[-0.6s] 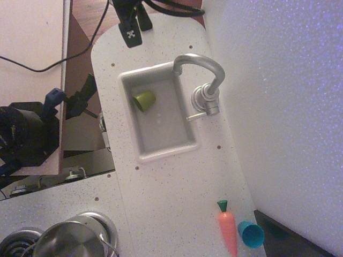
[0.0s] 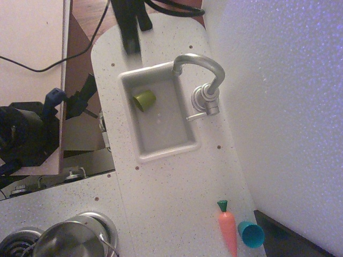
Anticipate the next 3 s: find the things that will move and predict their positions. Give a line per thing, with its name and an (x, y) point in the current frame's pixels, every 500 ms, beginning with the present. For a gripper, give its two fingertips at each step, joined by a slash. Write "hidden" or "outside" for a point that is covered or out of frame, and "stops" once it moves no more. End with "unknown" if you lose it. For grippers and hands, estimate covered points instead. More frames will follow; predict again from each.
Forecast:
black robot gripper: (133, 55)/(134, 53) (132, 79)/(134, 78) (138, 87)/(139, 86) (144, 103)/(146, 101) (144, 104)/(146, 102) (142, 107)/(144, 104) (142, 116)/(144, 114)

